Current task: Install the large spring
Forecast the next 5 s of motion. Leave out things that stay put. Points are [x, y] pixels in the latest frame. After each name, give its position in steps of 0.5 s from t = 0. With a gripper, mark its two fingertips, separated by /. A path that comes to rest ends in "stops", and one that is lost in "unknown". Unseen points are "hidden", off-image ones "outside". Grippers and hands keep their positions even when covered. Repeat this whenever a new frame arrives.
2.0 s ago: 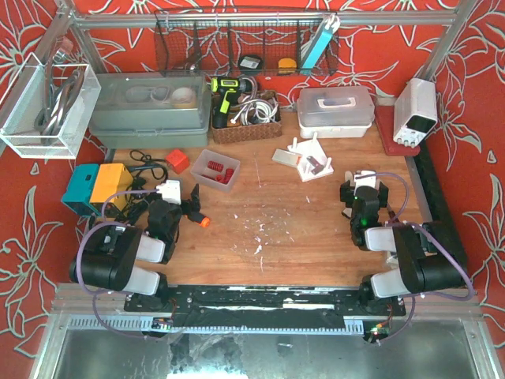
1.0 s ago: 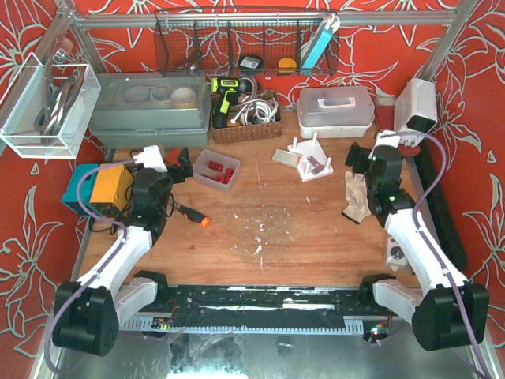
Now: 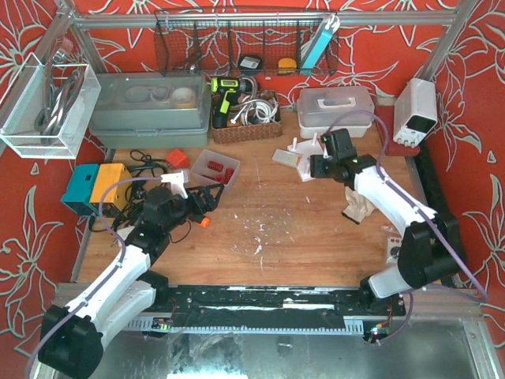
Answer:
grey rectangular block: [286, 157] [286, 157] [286, 157] [286, 157] [286, 157] [278, 154] [261, 145] [259, 153] stops
robot's left gripper: [203, 188]/[223, 186] [212, 197]/[233, 200] [205, 197]/[227, 202] [205, 197]/[227, 201] [205, 196]/[227, 201] [205, 196]/[227, 201] [206, 197]/[228, 202] [206, 197]/[227, 201] [196, 200]/[218, 202] [209, 193]/[231, 196] [225, 196]/[249, 207]
robot's right gripper: [312, 165]/[331, 165] [293, 162]/[312, 152] [284, 165]/[299, 149] [284, 170]/[299, 154] [285, 169]/[298, 156] [284, 166]/[293, 157] [263, 150]/[273, 142] [259, 160]/[270, 152] [262, 165]/[277, 154] [294, 154]/[310, 146] [314, 159]/[324, 155]

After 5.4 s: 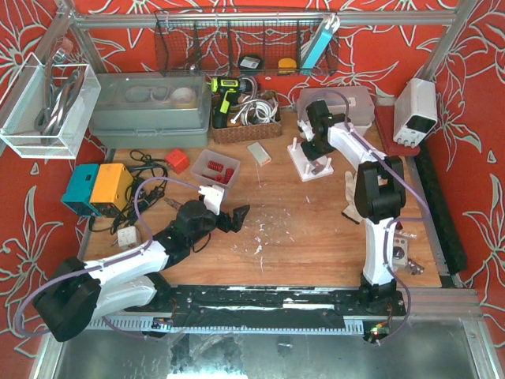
small metal bracket: [315, 165] [315, 165] [315, 165] [315, 165] [317, 158] [336, 157] [359, 197] [361, 197] hidden [361, 197] [361, 197]
robot's left gripper: [224, 195]/[248, 207] [223, 194]/[248, 206] [223, 194]/[248, 205] [223, 193]/[247, 205] [221, 192]/[246, 203] [221, 191]/[246, 203] [219, 192]/[245, 203] [217, 191]/[242, 202] [210, 185]/[235, 189] [208, 156]/[222, 156] [215, 169]/[226, 171]
robot's right gripper: [310, 157]/[318, 153] [309, 162]/[317, 157] [310, 164]/[317, 161] [311, 164]/[316, 161] [313, 152]/[318, 150] [334, 151]/[341, 149] [362, 191]/[368, 192] [358, 186]/[373, 190] [302, 185]/[331, 184] [305, 189]/[335, 187] [307, 185]/[337, 184]

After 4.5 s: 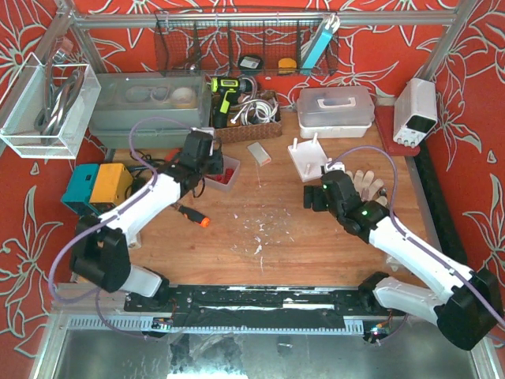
large red spring: [219, 178] [219, 178] hidden hidden hidden hidden [222, 157] [234, 156] [242, 154] stops
robot's left gripper: [209, 156]/[222, 156] [215, 169]/[226, 171] [213, 177]/[225, 179] [214, 177]/[225, 180] [215, 178]/[223, 180] [214, 166]/[222, 168] [214, 152]/[223, 154] [227, 153]/[235, 157] [233, 151]/[241, 156] stops
robot's right gripper: [306, 188]/[336, 187] [307, 185]/[337, 184] [305, 187]/[335, 185] [305, 188]/[335, 186] [305, 187]/[335, 185] [305, 188]/[335, 186] [292, 172]/[318, 179] [265, 144]/[273, 158] [245, 142]/[248, 158] [241, 138]/[242, 151] [241, 139]/[241, 149]

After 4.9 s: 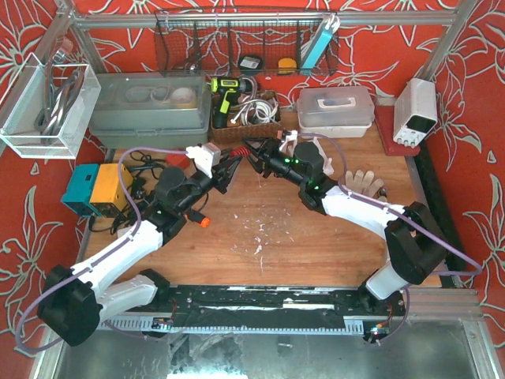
large red spring: [241, 152] [240, 152] [239, 152] [243, 151] [270, 153] hidden hidden hidden hidden hidden hidden
robot's left gripper: [233, 151]/[241, 156] [232, 150]/[240, 156] [232, 148]/[240, 154] [227, 148]/[241, 158] [219, 152]/[245, 165] [237, 185]/[259, 197] [239, 200]/[260, 215] stops
robot's right gripper: [241, 139]/[242, 149] [241, 138]/[241, 148] [240, 140]/[240, 148] [242, 143]/[243, 149] [270, 140]/[275, 143] [320, 145]/[329, 146] [326, 147]/[335, 148] [322, 130]/[330, 131] [320, 122]/[328, 124] stops

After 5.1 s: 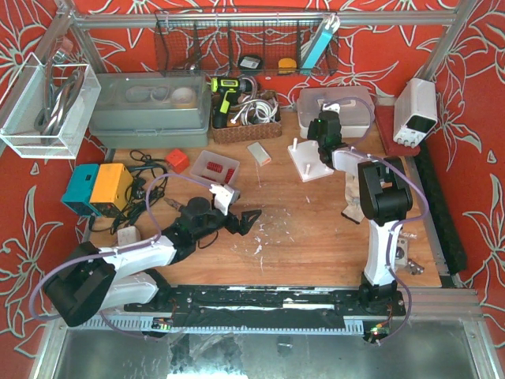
robot's left gripper: [240, 196]/[260, 212] [241, 196]/[261, 212] [241, 196]/[261, 212] [241, 197]/[261, 213] [239, 196]/[260, 212] [218, 181]/[245, 186] [209, 160]/[220, 153] [210, 168]/[218, 159] [208, 176]/[216, 166] [208, 180]/[216, 171] [210, 174]/[217, 165]
robot's right gripper: [317, 121]/[325, 122] [316, 121]/[323, 122] [316, 122]/[323, 123] [314, 128]/[322, 129] [312, 129]/[329, 130] [305, 151]/[333, 153] [308, 181]/[337, 180] stops

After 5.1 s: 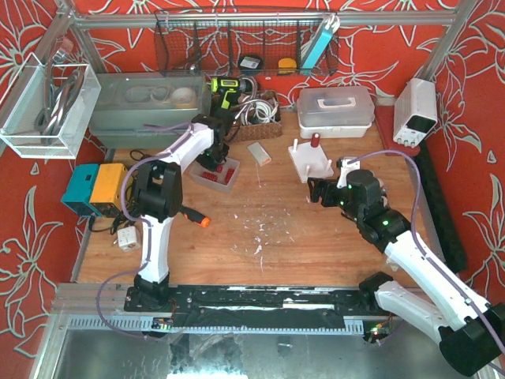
large red spring: [209, 177] [209, 177] hidden hidden hidden [230, 172] [240, 198] [248, 210] [246, 211] [248, 207] hidden
robot's left gripper: [208, 170]/[216, 160] [208, 176]/[215, 166] [210, 184]/[216, 176] [210, 181]/[215, 175] [204, 159]/[209, 151] [221, 172]/[229, 171] [244, 204]/[251, 210] [246, 206]/[252, 214] [247, 208]/[252, 216] [240, 200]/[254, 216] [228, 190]/[253, 207]
robot's right gripper: [309, 179]/[337, 178] [309, 179]/[337, 178] [309, 179]/[337, 178] [309, 179]/[337, 178] [309, 179]/[337, 178] [308, 179]/[337, 178] [285, 186]/[305, 180] [247, 210]/[259, 201] [242, 216]/[253, 208] [244, 210]/[251, 205] [271, 171]/[279, 168]

